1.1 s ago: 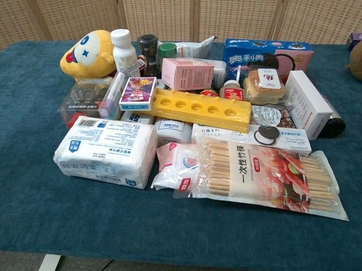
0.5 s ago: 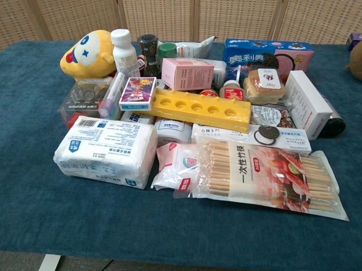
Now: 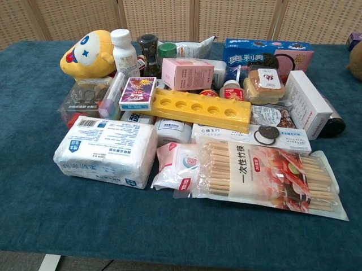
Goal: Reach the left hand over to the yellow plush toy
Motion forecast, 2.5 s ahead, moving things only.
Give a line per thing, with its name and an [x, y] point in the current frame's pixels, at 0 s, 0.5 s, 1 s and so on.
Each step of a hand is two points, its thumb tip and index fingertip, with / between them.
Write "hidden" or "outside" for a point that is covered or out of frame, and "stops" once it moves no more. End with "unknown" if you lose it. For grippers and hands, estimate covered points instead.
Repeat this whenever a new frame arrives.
yellow plush toy: [90, 55] [90, 55] [90, 55] [90, 55] [90, 56] [76, 41]
five-fingered robot hand: outside outside [42, 50]/[51, 6] [78, 60]/[84, 24] [94, 70]/[96, 29] [80, 47]/[71, 9]

